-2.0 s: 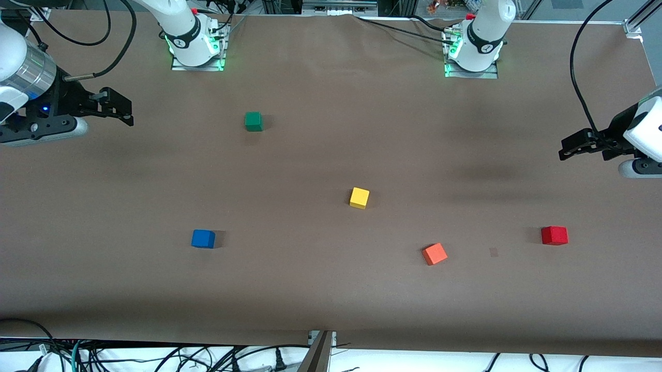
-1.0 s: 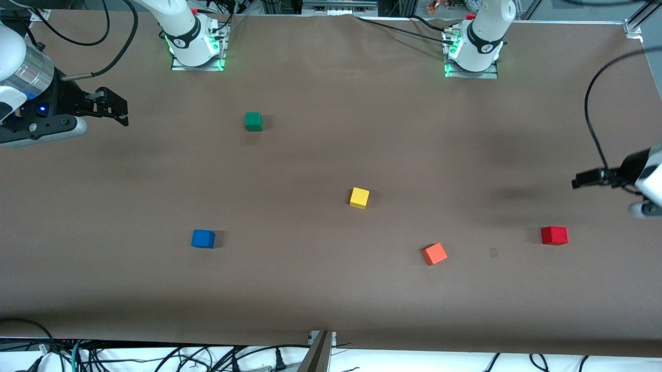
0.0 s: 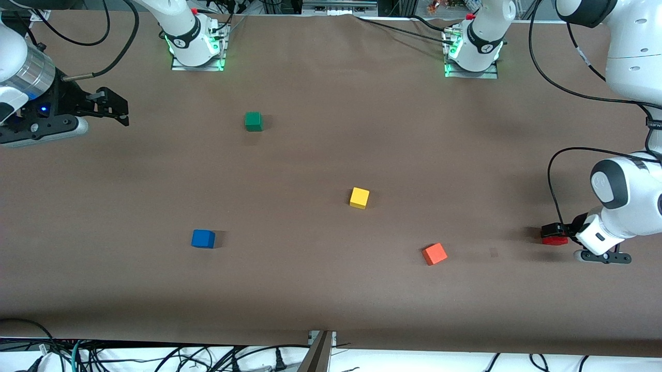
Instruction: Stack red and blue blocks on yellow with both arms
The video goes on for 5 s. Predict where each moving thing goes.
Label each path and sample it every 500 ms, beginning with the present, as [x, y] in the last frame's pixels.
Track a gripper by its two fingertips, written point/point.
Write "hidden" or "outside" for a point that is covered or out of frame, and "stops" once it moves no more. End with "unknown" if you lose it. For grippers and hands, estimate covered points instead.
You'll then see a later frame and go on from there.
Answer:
red block: [554, 236] [554, 236] [554, 236] [535, 240] [455, 225] [393, 197] [378, 194] [367, 193] [361, 194] stops
blue block: [203, 239] [203, 239] [203, 239] [203, 239] [203, 239] [203, 239] [203, 239] [203, 239] [203, 239] [204, 238] [218, 228]
robot's left gripper: [543, 235]/[572, 237] [545, 235]/[574, 238] [545, 238]/[565, 239] [532, 245]/[549, 247] [443, 225]/[461, 228] [376, 193]/[392, 200] [363, 191]/[378, 198] [355, 187]/[371, 193] [352, 193]/[367, 199] [349, 193]/[370, 199] [367, 199]/[401, 203]
robot's right gripper: [82, 131]/[125, 123] [82, 131]/[125, 123] [86, 138]/[129, 130] [119, 203]/[157, 196] [152, 242]/[185, 236] [171, 248]/[202, 246] [182, 248]/[211, 247] [188, 245]/[213, 245] [193, 245]/[210, 244] [194, 244]/[211, 244] [206, 235]/[223, 236]

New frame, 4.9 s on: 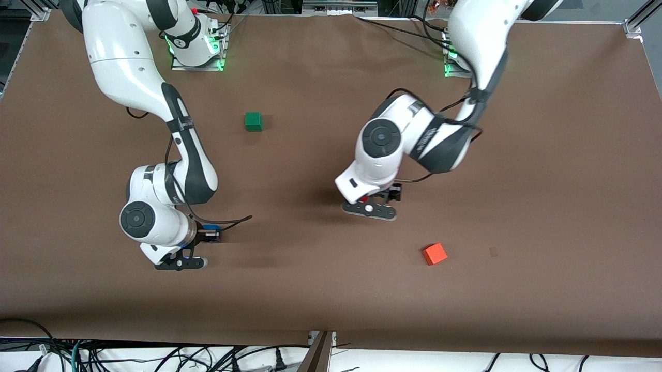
blue block: [209, 233] [246, 213] [300, 189] [349, 173] [355, 180] [361, 188] [363, 193] stops
robot's left gripper: [355, 194]/[386, 199] [454, 230]/[492, 225] [561, 220]/[602, 211] [564, 196]/[603, 190] [557, 168]/[596, 163] [551, 159]/[590, 153] stops
robot's right gripper: [200, 239]/[216, 239] [235, 219]/[252, 221] [286, 190]/[303, 195] [338, 173]/[355, 178] [354, 186]/[371, 191] [354, 190]/[371, 195] [353, 191]/[370, 196] [351, 192]/[369, 197] [346, 190]/[372, 198] [291, 196]/[323, 205] [194, 174]/[229, 182]

